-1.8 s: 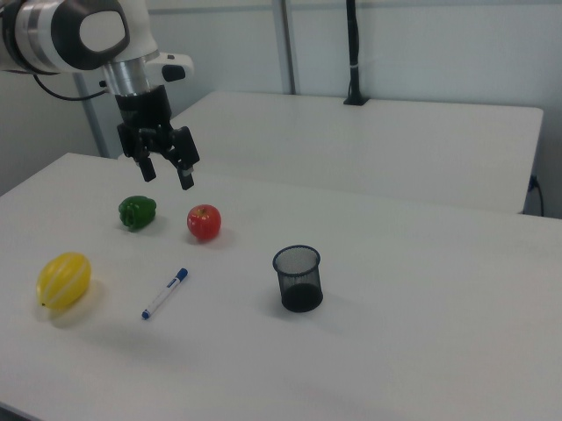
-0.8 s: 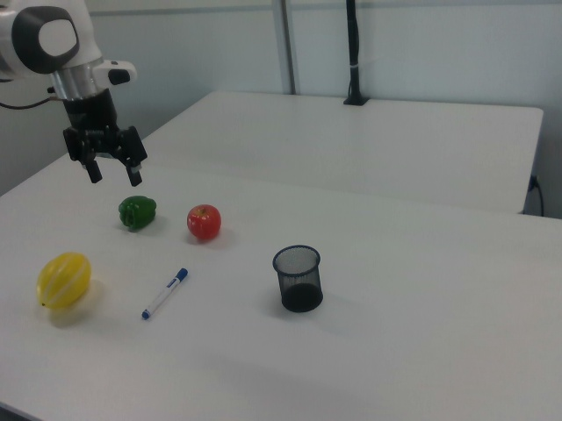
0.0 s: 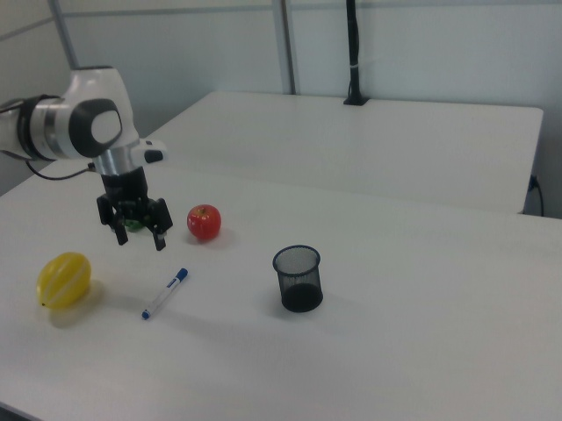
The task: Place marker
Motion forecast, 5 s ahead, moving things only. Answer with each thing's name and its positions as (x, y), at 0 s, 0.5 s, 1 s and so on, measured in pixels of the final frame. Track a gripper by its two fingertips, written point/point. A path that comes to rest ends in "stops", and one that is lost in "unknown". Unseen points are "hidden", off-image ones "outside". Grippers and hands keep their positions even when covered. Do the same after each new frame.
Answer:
white marker with blue cap: (165, 294) (165, 294) (165, 294) (166, 295) (168, 296) (169, 296) (158, 248) (148, 201) (179, 204) (218, 210) (258, 212)
gripper: (161, 249)/(126, 244) (174, 275)/(141, 268) (184, 289)/(153, 281) (186, 292)/(164, 287) (182, 291)/(173, 289) (181, 290)/(175, 289) (176, 255)/(170, 254) (163, 198)/(157, 197) (183, 197)/(176, 197) (241, 216)/(234, 215) (271, 204)/(263, 204)

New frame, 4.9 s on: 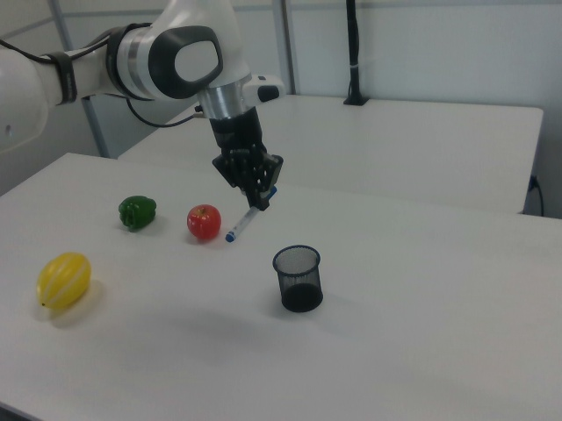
white marker with blue cap: (252, 214) (285, 199) (298, 206) (299, 224) (298, 237) (298, 242) (299, 248) (299, 257) (300, 266) stops
gripper: (266, 209)/(259, 208) (300, 190)/(293, 189) (312, 195)/(306, 194) (311, 217)/(305, 216) (310, 229)/(303, 227) (310, 232)/(303, 230) (314, 234)/(299, 231) (321, 233)/(286, 224) (310, 213)/(276, 206) (272, 191)/(238, 187) (215, 179)/(180, 178)

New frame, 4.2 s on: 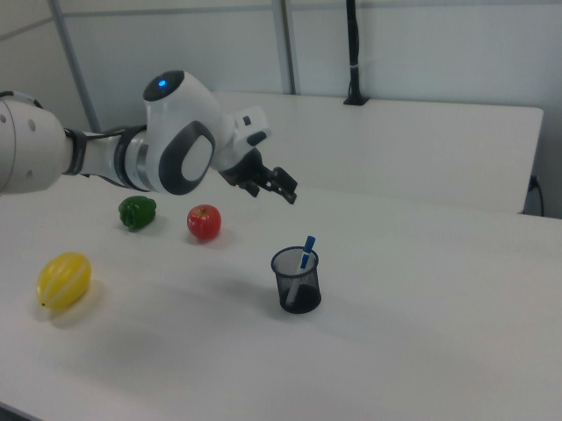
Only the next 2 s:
gripper: (292, 199)/(258, 194) (249, 184)/(214, 182) (191, 180)/(155, 179) (162, 179)/(124, 178) (173, 185)/(135, 182)

